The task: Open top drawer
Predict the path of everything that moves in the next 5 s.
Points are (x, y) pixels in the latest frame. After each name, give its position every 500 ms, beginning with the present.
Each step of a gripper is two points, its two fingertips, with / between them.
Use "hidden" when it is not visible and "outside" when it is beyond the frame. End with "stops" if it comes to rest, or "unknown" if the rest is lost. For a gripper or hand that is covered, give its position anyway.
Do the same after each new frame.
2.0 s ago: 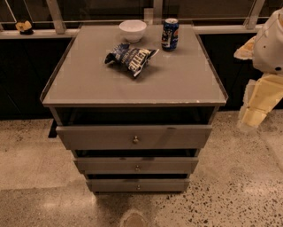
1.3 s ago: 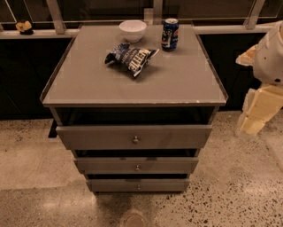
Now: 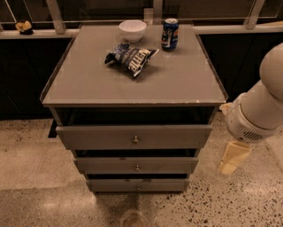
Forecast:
robot gripper with yellow fingers: (221, 108)/(223, 173) (219, 113)/(222, 179) (211, 123)/(215, 188) (201, 127)/(205, 191) (190, 118)/(194, 176) (189, 120)/(193, 176) (187, 125)/(188, 179) (183, 123)/(183, 177) (178, 119)/(178, 168) (176, 116)/(176, 163) (177, 117)/(176, 164)

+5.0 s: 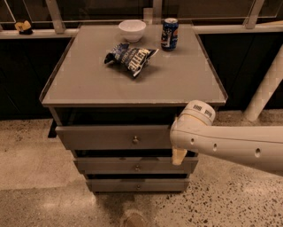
robot gripper with yellow fingers: (177, 117)/(176, 164) (178, 118)/(177, 163) (178, 119)/(178, 162) (178, 124)/(178, 149) (178, 126)/(178, 145) stops

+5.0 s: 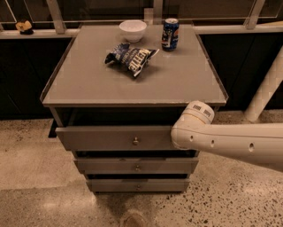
gray top drawer with metal knob: (135, 130) (135, 131) (135, 132) (135, 134) (134, 135) (134, 135) (134, 136) (134, 137) (134, 137) (134, 138) (134, 140)
robot gripper with yellow fingers: (178, 127)/(178, 145) (179, 127)/(178, 146) (180, 129)/(179, 148) (180, 132)/(180, 150) (181, 134)/(181, 152) (182, 134)/(182, 153) (182, 135)/(182, 154) (182, 136)/(182, 155) (183, 137)/(183, 156) (183, 138)/(183, 157) (184, 140)/(184, 159)

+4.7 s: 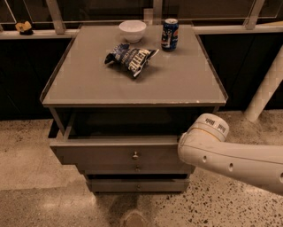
gray top drawer with metal knob: (134, 139) (134, 140) (134, 141) (134, 142) (134, 143) (134, 144) (134, 145) (134, 146) (134, 147) (134, 148) (134, 150)
robot gripper with yellow fingers: (183, 139)/(183, 158) (184, 141)/(184, 160) (184, 142)/(184, 162) (185, 143)/(185, 163) (186, 145)/(186, 165) (187, 146)/(187, 167) (187, 148)/(187, 168) (188, 149)/(188, 170) (188, 150)/(188, 171) (189, 152)/(189, 173) (190, 155)/(190, 176)

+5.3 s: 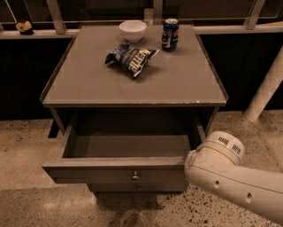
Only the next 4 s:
gray top drawer with metal knob: (134, 150) (134, 151) (134, 153) (133, 154) (133, 156) stops
robot gripper with yellow fingers: (190, 155)/(190, 176) (191, 157)/(191, 179) (192, 159)/(192, 181) (192, 161)/(192, 183) (193, 163)/(193, 185) (194, 163)/(194, 185) (194, 163)/(194, 185) (195, 159)/(194, 198) (197, 154)/(194, 211)

